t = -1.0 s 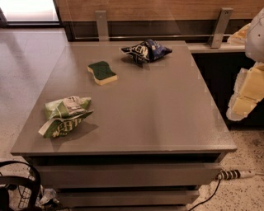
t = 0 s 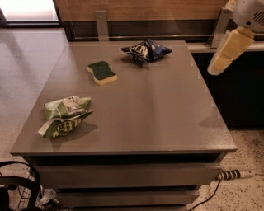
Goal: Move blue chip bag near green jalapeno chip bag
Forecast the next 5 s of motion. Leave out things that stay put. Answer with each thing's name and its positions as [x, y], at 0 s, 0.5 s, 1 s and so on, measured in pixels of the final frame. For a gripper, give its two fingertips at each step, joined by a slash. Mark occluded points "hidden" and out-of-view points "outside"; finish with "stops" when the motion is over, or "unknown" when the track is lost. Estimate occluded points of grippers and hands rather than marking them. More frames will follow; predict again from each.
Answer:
blue chip bag: [146, 52] [146, 52] [146, 52] [146, 52] [146, 52] [146, 52] [146, 52] [144, 52] [141, 51] [142, 50] [144, 50]
robot gripper: [214, 74]/[210, 70] [198, 58]/[194, 54] [188, 53]/[185, 48] [178, 52]/[176, 47] [157, 53]/[157, 46] [149, 57]/[150, 48] [142, 64]/[145, 52] [141, 63]/[144, 52] [141, 63]/[143, 52] [143, 59]/[144, 52] [146, 56]/[146, 50]

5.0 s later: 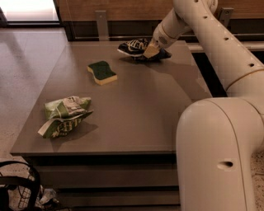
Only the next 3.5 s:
blue chip bag: [144, 50] [148, 45] [151, 45] [147, 61] [140, 84] [132, 102] [129, 109] [126, 115]
robot gripper: [146, 56]/[146, 50] [150, 52]/[150, 45] [154, 53]/[153, 45] [154, 70]/[153, 59] [152, 92]/[148, 74] [148, 110]/[142, 86] [145, 116]/[137, 91] [141, 121]/[132, 96]

